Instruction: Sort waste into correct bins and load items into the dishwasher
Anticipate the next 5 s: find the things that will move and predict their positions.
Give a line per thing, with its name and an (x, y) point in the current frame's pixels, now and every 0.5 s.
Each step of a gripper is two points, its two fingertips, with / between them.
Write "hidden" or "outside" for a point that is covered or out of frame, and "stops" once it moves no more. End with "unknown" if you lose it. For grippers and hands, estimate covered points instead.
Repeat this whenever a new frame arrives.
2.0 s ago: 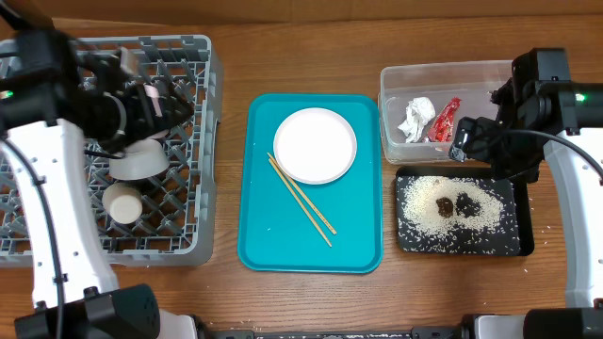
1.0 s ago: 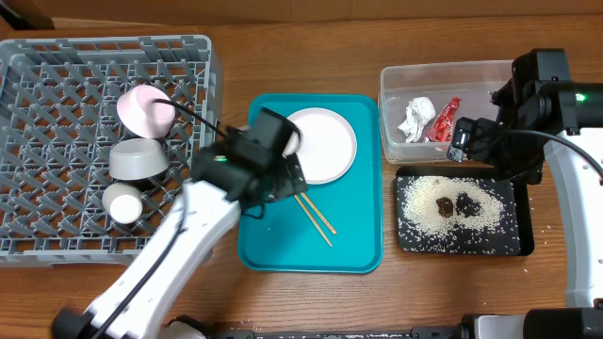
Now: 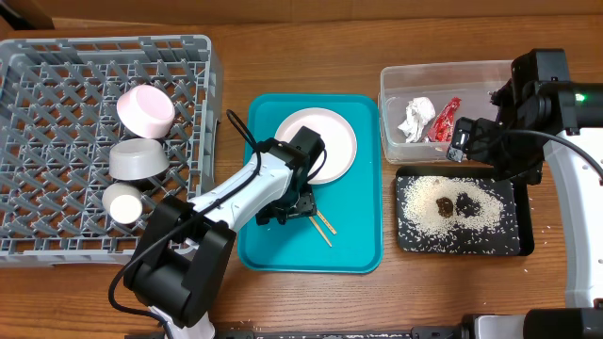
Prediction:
wooden chopstick: (301, 202) (304, 200) (304, 199) (304, 199) (299, 204) (290, 212) (286, 214) (283, 215) (244, 190) (205, 166) (190, 158)
robot's left gripper: (269, 219)/(301, 213) (282, 219)/(316, 213) (286, 220)/(318, 213) (290, 206)/(323, 200) (284, 211)/(316, 207) (258, 226)/(294, 223) (272, 221)/(299, 216) (284, 222)/(285, 222) (260, 185)/(260, 184) (190, 157)/(191, 157) (204, 160)/(219, 157)

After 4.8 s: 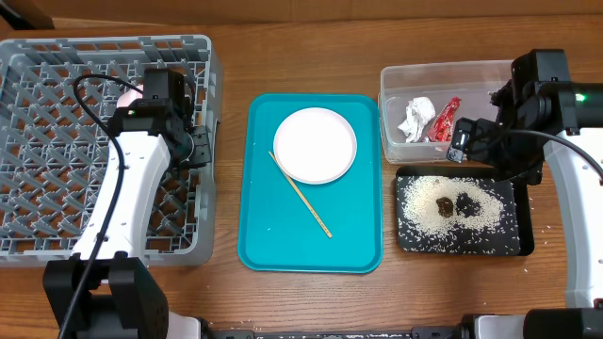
wooden chopstick: (300, 195) (300, 195) (300, 195) (281, 188) (238, 157) (206, 145) (196, 150) stops
white round plate: (315, 146) (315, 146) (315, 146) (324, 144) (329, 142) (329, 142) (329, 142) (329, 142) (309, 152) (270, 152) (237, 120)
robot's left gripper: (186, 159)/(199, 157) (251, 171)/(275, 166) (297, 210)/(319, 208) (293, 217)/(293, 217) (245, 171)/(245, 171) (186, 155)/(189, 154) (206, 152)/(230, 150) (305, 142)/(332, 156) (311, 182)/(326, 193) (319, 183)/(319, 184) (292, 115)/(292, 115)

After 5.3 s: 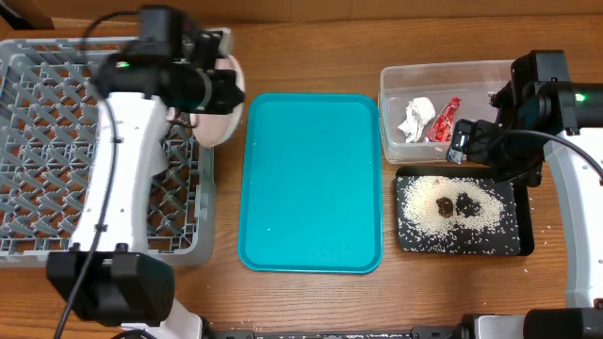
white round plate: (218, 101) (199, 115) (193, 133) stops
robot's left gripper: (242, 96)/(242, 96) (214, 105)/(215, 104) (166, 125)/(201, 112) (132, 169)/(181, 150) (135, 178)/(191, 166) (146, 228)/(202, 222) (151, 239)/(206, 233) stops
robot's right gripper: (448, 158)/(500, 173) (448, 158)/(500, 173) (442, 139)/(492, 154) (424, 127)/(470, 137) (440, 143)/(490, 152) (458, 186)/(512, 193) (458, 187)/(512, 195) (463, 170)/(519, 174) (450, 180)/(503, 173) (442, 188)/(491, 185) (438, 191)/(486, 189)

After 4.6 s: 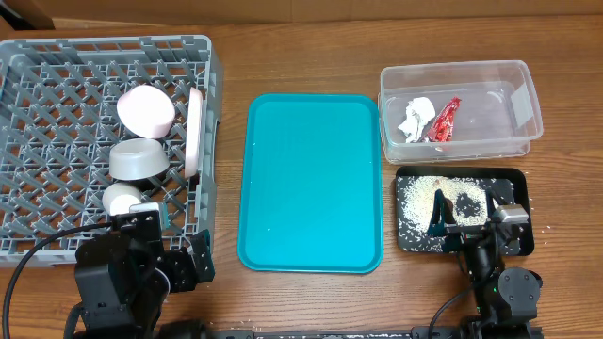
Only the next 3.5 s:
robot's left gripper: (152, 240)/(206, 233) (152, 240)/(206, 233) (152, 240)/(206, 233) (159, 220)/(214, 219) (174, 191)/(227, 197) (180, 198)/(229, 201) stops

